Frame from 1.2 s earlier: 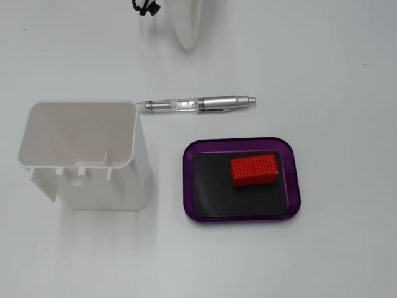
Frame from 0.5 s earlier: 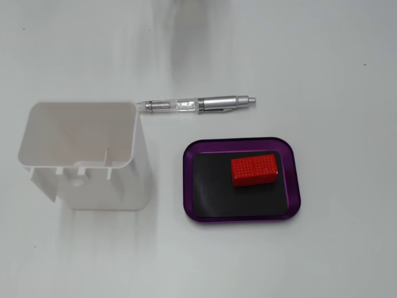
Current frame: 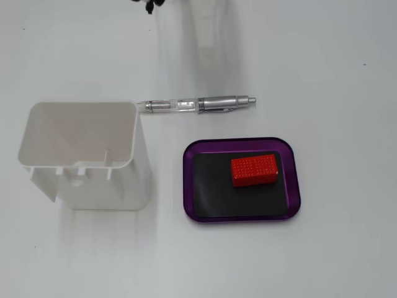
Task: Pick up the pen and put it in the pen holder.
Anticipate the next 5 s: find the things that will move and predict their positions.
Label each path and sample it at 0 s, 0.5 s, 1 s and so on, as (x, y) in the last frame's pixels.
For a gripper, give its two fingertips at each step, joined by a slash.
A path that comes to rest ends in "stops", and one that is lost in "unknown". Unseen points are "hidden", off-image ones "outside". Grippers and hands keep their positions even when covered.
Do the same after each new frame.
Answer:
silver and clear pen: (192, 104) (192, 104) (190, 93) (175, 74) (152, 57) (138, 123) (137, 127) stops
white robot gripper: (207, 66)/(207, 55) (218, 113)/(216, 90) (218, 108)/(216, 90) outside outside outside outside outside (129, 22)/(136, 18) (141, 44)/(145, 35) (160, 82)/(161, 64)

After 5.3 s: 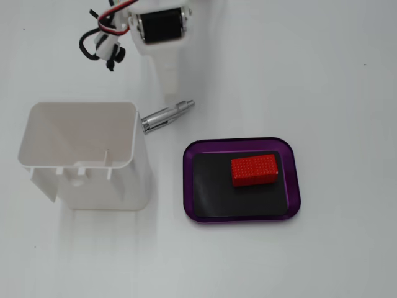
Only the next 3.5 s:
silver and clear pen: (137, 127) (137, 127) (136, 126) (122, 86) (135, 84) stops
white robot gripper: (172, 104)/(171, 81) (174, 138)/(167, 107) (165, 127)/(164, 113) (144, 84)/(146, 70) (131, 21)/(134, 16) outside outside (167, 43)/(172, 41)

